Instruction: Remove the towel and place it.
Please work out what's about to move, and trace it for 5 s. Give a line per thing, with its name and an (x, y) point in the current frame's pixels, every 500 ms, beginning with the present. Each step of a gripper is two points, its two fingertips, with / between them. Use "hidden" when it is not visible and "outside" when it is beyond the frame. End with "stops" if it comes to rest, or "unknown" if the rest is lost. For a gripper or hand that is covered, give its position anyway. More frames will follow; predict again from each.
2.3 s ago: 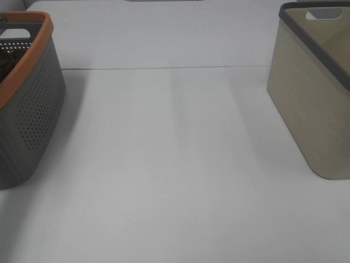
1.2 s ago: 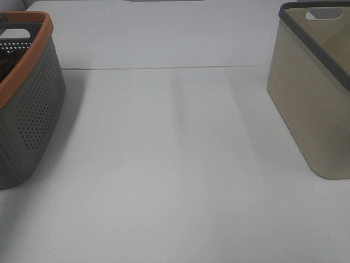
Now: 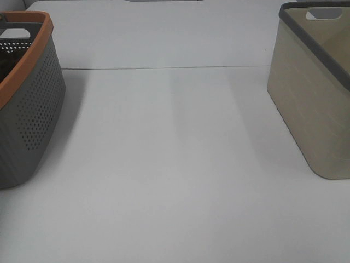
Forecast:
brown towel: (4, 62) (4, 62) (4, 62) (4, 62) (4, 62) (4, 49) (21, 25) (85, 26) (144, 29) (168, 38) (193, 47)

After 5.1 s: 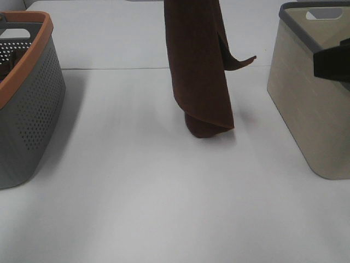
brown towel: (199, 49) (188, 46) (194, 46) (188, 45) (192, 45) (189, 44) (192, 45) (195, 44) (193, 45) (178, 49) (166, 53)
right gripper: (314, 65)/(341, 50) (278, 48)/(304, 27) (226, 61)/(251, 30) (208, 88)/(231, 58) (211, 86)/(234, 60) (216, 86)/(235, 62) (214, 78)/(230, 58) (219, 71)/(229, 59) (226, 61)/(230, 57) (227, 40)/(230, 37) (225, 21)/(228, 18)

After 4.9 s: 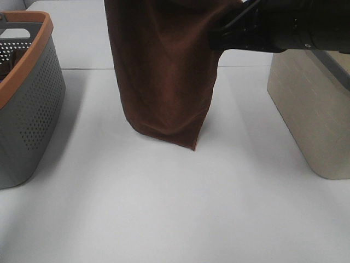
brown towel: (167, 55) (165, 47) (166, 50) (182, 45) (178, 27) (173, 16) (176, 42) (178, 68) (181, 92) (183, 106) (185, 117)
left gripper: outside outside outside outside outside outside outside outside (108, 80)/(112, 80) (111, 109)/(115, 109) (114, 134)/(118, 134)
right gripper: (223, 23)/(226, 20) (229, 17)/(233, 14) (237, 42)/(240, 40) (271, 23)/(275, 22) outside outside outside outside (249, 83)/(253, 83) (253, 115)/(257, 115) (257, 139)/(263, 139)

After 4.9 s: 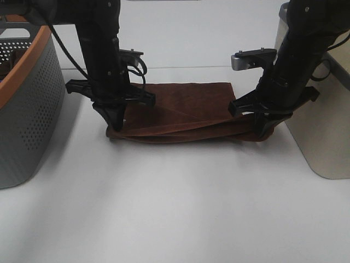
brown towel: (186, 115) (183, 123) (181, 131) (179, 141) stops
left gripper: (116, 130)/(120, 130) (109, 146)/(113, 146) (102, 161)/(107, 161) (90, 162)/(125, 168) (95, 110)/(136, 116) (83, 53)/(129, 57) outside outside outside outside outside
right gripper: (258, 136)/(261, 137) (254, 146)/(268, 144) (251, 156)/(275, 151) (248, 160)/(281, 154) (246, 142)/(282, 139) (282, 86)/(319, 83) outside outside outside outside outside

